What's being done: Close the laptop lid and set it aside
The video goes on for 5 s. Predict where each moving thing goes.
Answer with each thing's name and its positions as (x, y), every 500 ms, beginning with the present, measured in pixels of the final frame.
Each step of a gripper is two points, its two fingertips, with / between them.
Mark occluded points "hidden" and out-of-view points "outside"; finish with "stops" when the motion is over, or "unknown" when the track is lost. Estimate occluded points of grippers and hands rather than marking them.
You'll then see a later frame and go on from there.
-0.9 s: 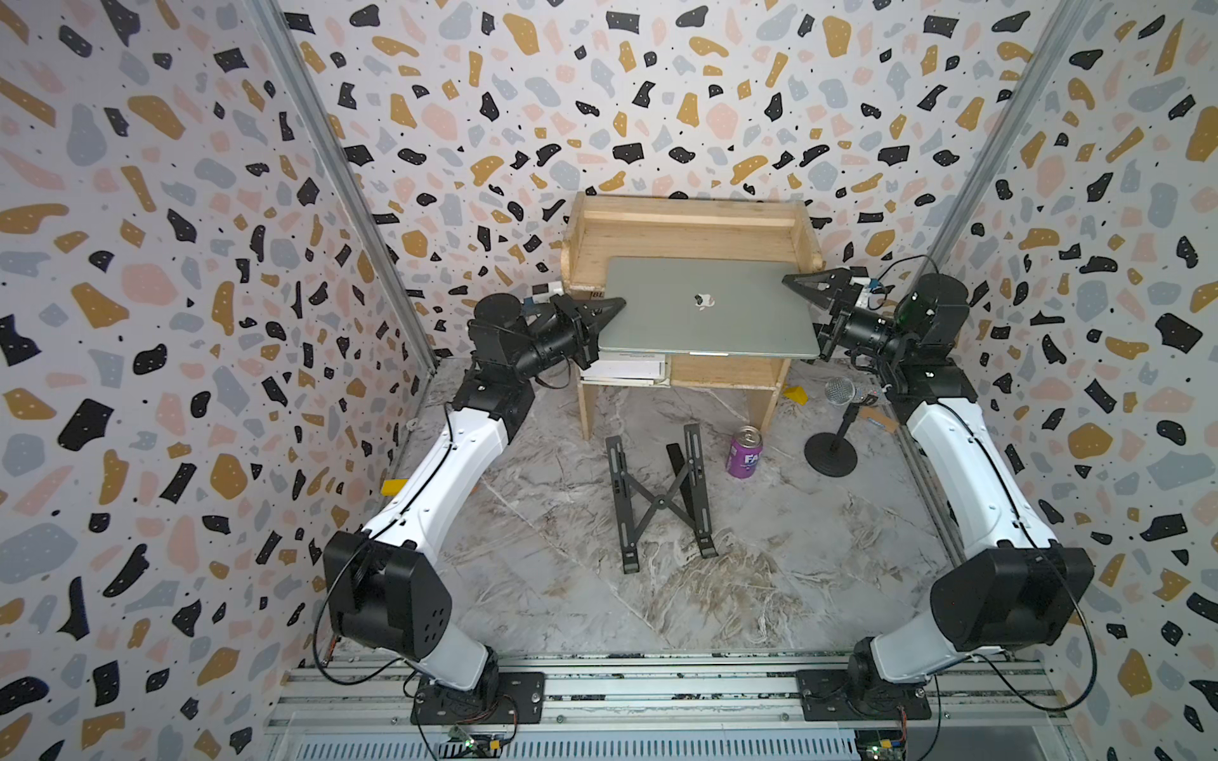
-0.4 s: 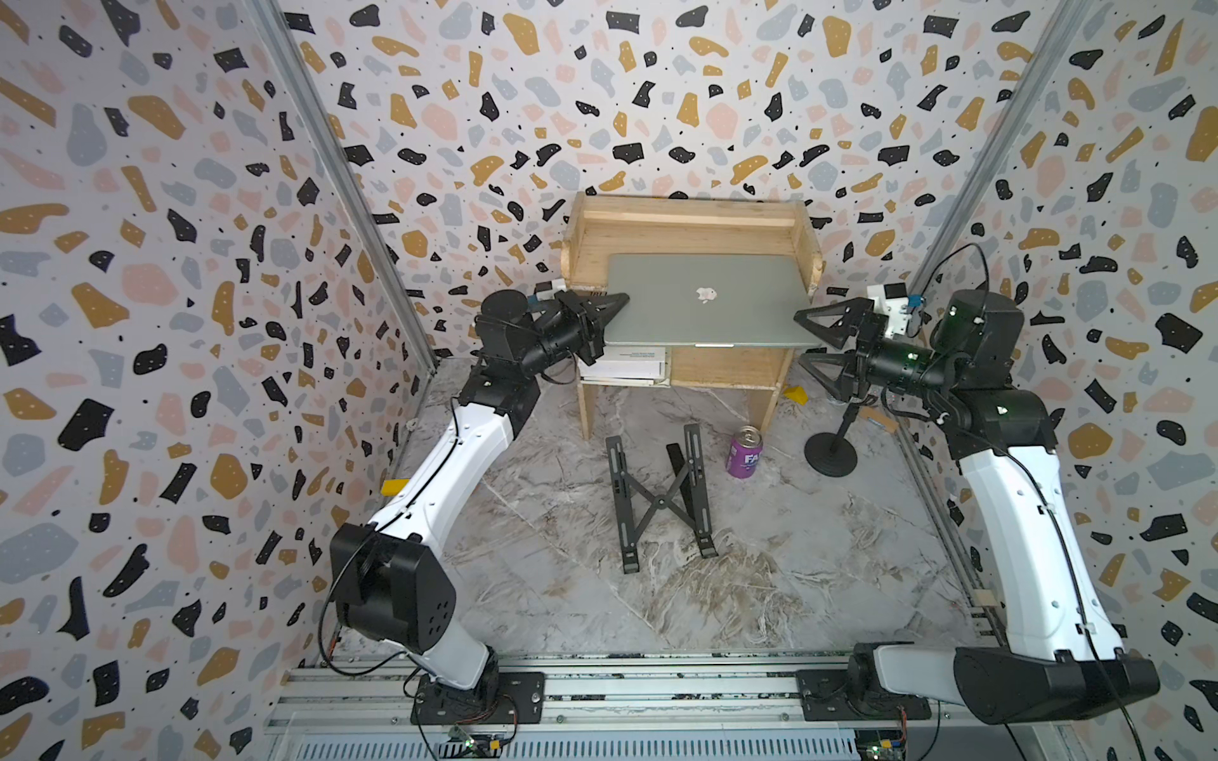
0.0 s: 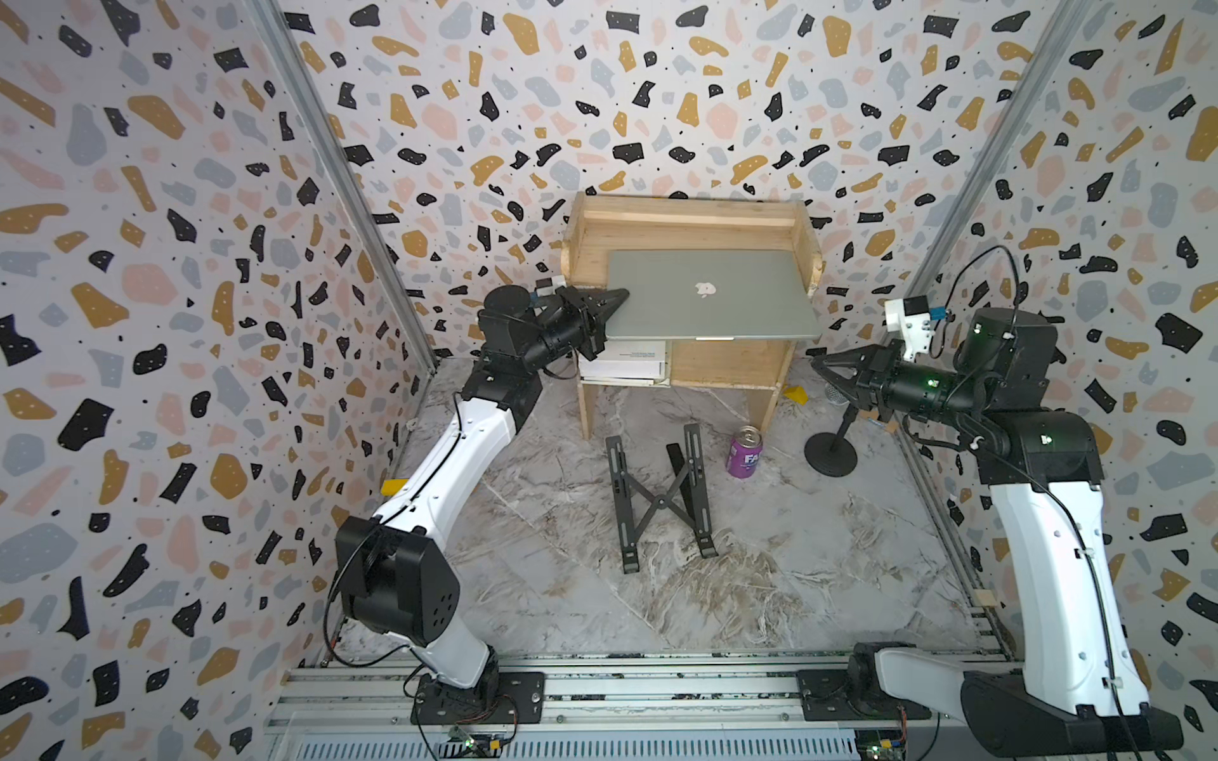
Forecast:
silver laptop: (706, 293) (706, 290) (704, 285) (702, 282) (701, 279) (696, 272) (690, 262) (686, 254) stops
robot's left gripper: (627, 298)/(626, 292) (627, 297)/(626, 291) (627, 293)/(626, 286) (628, 291)/(626, 279) (628, 293)/(622, 261) (622, 303)/(618, 269) (603, 334)/(605, 300) (584, 382)/(589, 352) (579, 419)/(585, 391) (569, 439)/(584, 414) (484, 458)/(533, 441)
robot's right gripper: (812, 362)/(813, 364) (771, 371)/(771, 372) (754, 348)/(754, 349) (744, 342)/(744, 343) (728, 336)/(729, 336) (708, 330)/(709, 330) (691, 315)/(691, 316) (680, 306)/(680, 307) (671, 300)/(672, 302) (681, 316)/(698, 333) (765, 458)/(809, 456)

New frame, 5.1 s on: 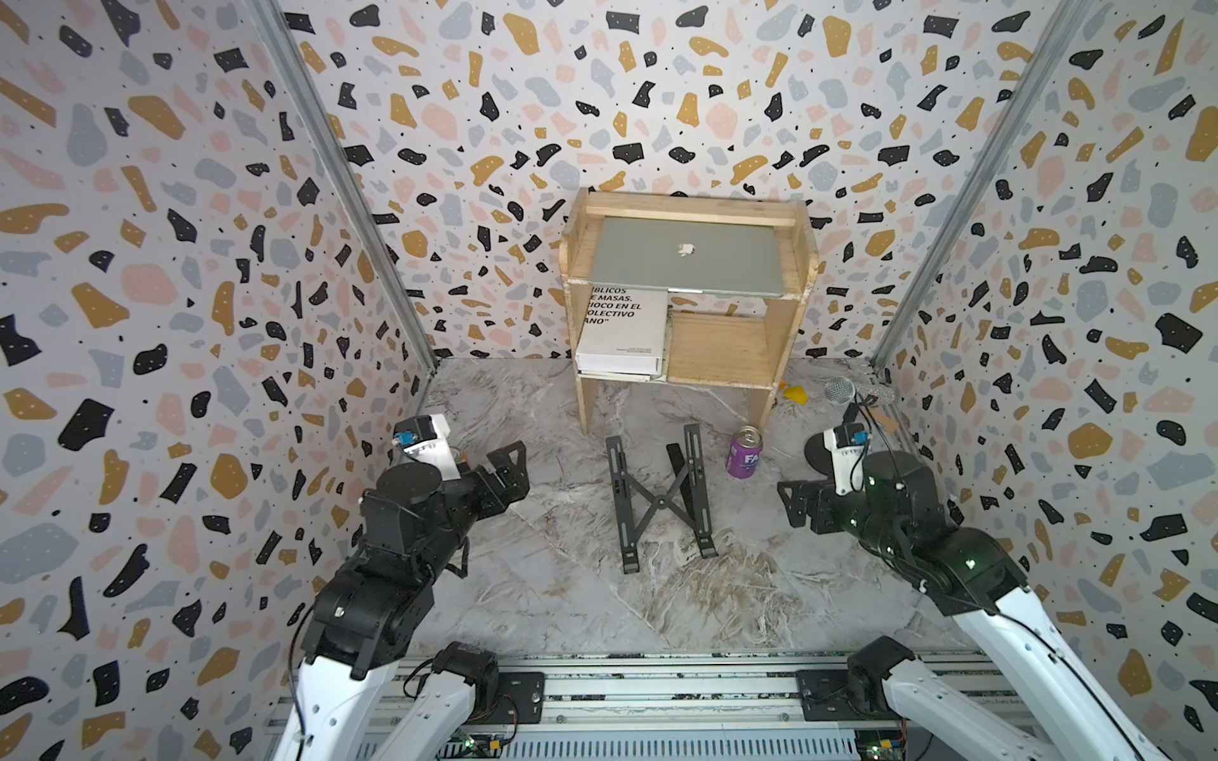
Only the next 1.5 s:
robot's left gripper: (470, 464)/(523, 444) (473, 501)/(527, 493) (479, 489)/(527, 486) (480, 478)/(529, 475)
robot's right gripper: (778, 485)/(827, 482) (817, 487)/(874, 486) (802, 487)/(851, 486) (806, 473)/(855, 475)

